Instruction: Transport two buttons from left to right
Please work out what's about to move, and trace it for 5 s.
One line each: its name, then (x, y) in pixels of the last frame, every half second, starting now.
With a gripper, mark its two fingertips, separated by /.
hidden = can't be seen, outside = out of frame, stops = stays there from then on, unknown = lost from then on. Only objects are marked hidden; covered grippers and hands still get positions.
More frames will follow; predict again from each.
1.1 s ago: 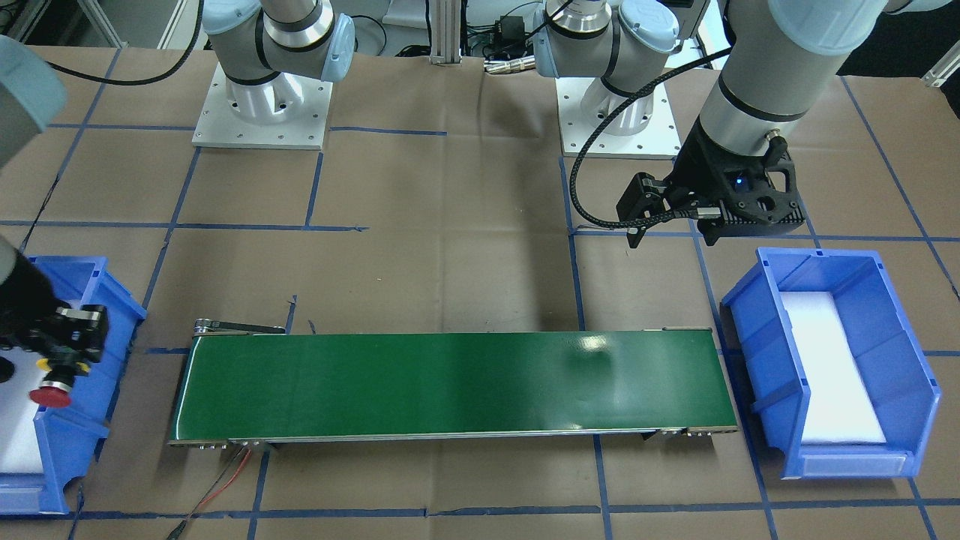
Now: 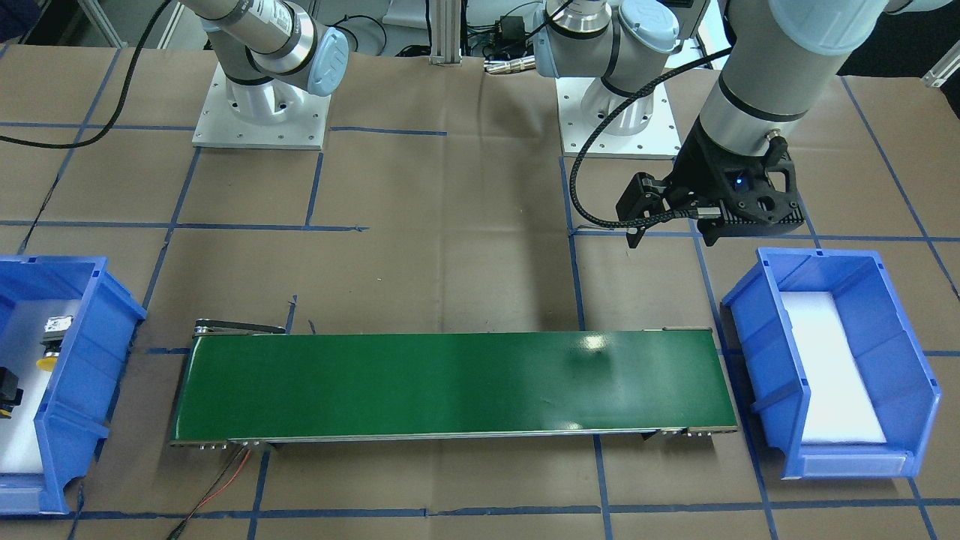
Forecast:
robot's right gripper: (15, 397)/outside (35, 401)/(6, 403) (42, 401)/outside outside (49, 312)/outside (230, 214)/(147, 206) (294, 189)/(219, 183) (297, 197)/(222, 192) stops

